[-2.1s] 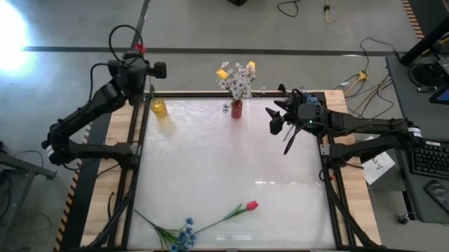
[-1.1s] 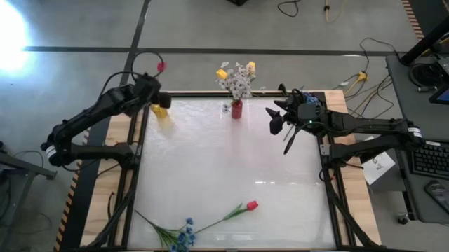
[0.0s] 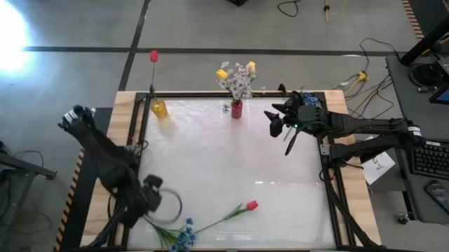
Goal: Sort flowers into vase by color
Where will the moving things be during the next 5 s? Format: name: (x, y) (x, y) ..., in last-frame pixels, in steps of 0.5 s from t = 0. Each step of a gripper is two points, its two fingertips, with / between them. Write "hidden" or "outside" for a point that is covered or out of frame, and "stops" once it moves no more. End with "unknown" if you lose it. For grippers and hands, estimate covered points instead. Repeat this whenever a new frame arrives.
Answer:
blue flower bunch: (172, 234) (172, 234) (174, 231) (177, 228) (183, 197) (169, 117) (152, 84) (148, 76) (148, 75) (147, 78) (151, 89)
robot's left gripper: (153, 204)/(148, 212) (159, 222)/(153, 230) (161, 226)/(155, 233) (166, 225)/(163, 229) (171, 193)/(171, 193) (166, 115)/(166, 115) (162, 88)/(162, 88) (155, 82)/(155, 82) (152, 80)/(152, 80) (152, 86)/(152, 86) (150, 99)/(155, 99)
robot's right gripper: (265, 111)/(272, 105) (265, 112)/(271, 107) (264, 117)/(271, 111) (264, 117)/(271, 111) (265, 114)/(271, 108) (270, 106)/(277, 100) stops

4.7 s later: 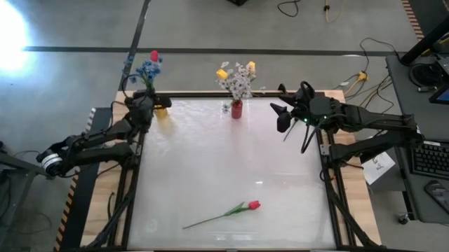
blue flower bunch: (147, 79) (153, 94) (159, 97) stops
red tulip with leaves: (227, 214) (227, 214) (227, 214) (227, 214) (227, 214) (227, 214) (226, 211) (226, 177) (209, 116) (171, 65) (147, 44)
robot's left gripper: (152, 89)/(153, 89) (144, 104)/(151, 105) (149, 126)/(154, 130) (163, 154)/(165, 160) (196, 206)/(197, 214) (232, 205)/(235, 216) (238, 204)/(240, 210) (238, 179)/(238, 179) (217, 104)/(217, 104) (173, 56)/(173, 56) (137, 27)/(137, 27)
robot's right gripper: (271, 103)/(278, 96) (271, 106)/(279, 99) (270, 109)/(279, 96) (262, 131)/(267, 117) (254, 173)/(257, 158) (253, 180)/(257, 165) (264, 186)/(266, 171) (280, 162)/(283, 148) (290, 125)/(294, 110) (288, 113)/(295, 100) (271, 110)/(279, 97)

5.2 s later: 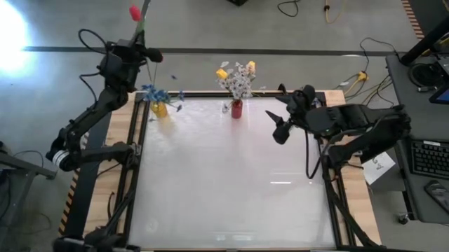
red tulip with leaves: (143, 41) (147, 64) (152, 71) (154, 79) (156, 84) stops
blue flower bunch: (302, 111) (302, 111) (302, 111) (302, 111) (302, 111) (302, 111) (302, 111) (301, 111) (299, 97) (273, 81) (233, 71)
robot's left gripper: (141, 31)/(141, 31) (146, 51)/(146, 51) (151, 58)/(151, 58) (154, 62)/(156, 63) (150, 74)/(154, 76) (133, 72)/(138, 75) (128, 81)/(131, 85) (133, 86)/(135, 91) (147, 98)/(147, 103) (156, 86)/(155, 95) (165, 74)/(162, 85)
robot's right gripper: (267, 110)/(276, 98) (266, 107)/(275, 96) (266, 104)/(275, 93) (267, 101)/(277, 90) (274, 104)/(287, 95) (288, 108)/(302, 109) (295, 110)/(305, 116) (295, 116)/(301, 118) (296, 108)/(297, 108) (297, 71)/(298, 71) (251, 61)/(251, 61)

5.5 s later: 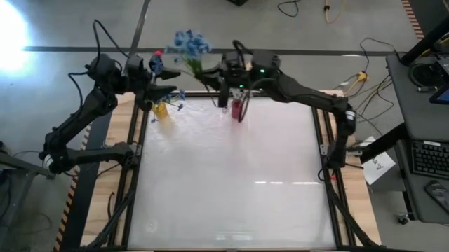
blue flower bunch: (193, 61) (176, 71) (174, 73) (163, 75) (149, 80) (136, 85) (133, 87) (135, 87) (139, 91) (138, 94) (138, 97)
robot's left gripper: (179, 75)/(175, 87) (188, 74)/(184, 83) (191, 81)/(190, 84) (169, 82)/(169, 82) (149, 85)/(149, 85) (141, 89)/(141, 89) (138, 86)/(138, 86) (140, 87)/(140, 87) (142, 92)/(144, 92) (135, 102)/(145, 105) (133, 108)/(141, 114)
robot's right gripper: (199, 74)/(199, 74) (188, 86)/(188, 86) (189, 90)/(190, 87) (197, 92)/(199, 80) (208, 84)/(213, 70) (210, 84)/(215, 71) (212, 82)/(217, 69) (213, 82)/(218, 70) (212, 82)/(219, 70) (215, 88)/(221, 74) (216, 93)/(220, 78)

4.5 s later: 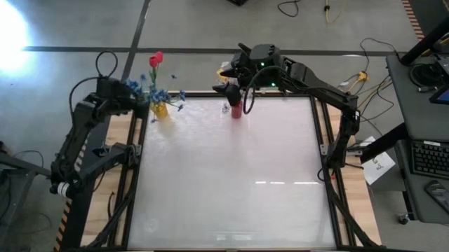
robot's left gripper: (135, 102)/(145, 105) (133, 108)/(141, 114) (140, 103)/(145, 108) (152, 93)/(156, 100) (182, 104)/(186, 115) (188, 113)/(191, 125) (189, 119)/(191, 132) (186, 135)/(186, 147) (181, 134)/(182, 146) stops
robot's right gripper: (215, 88)/(221, 74) (216, 93)/(220, 78) (232, 96)/(236, 80) (275, 118)/(272, 105) (280, 128)/(279, 115) (277, 140)/(277, 126) (284, 148)/(283, 133) (283, 151)/(282, 137) stops

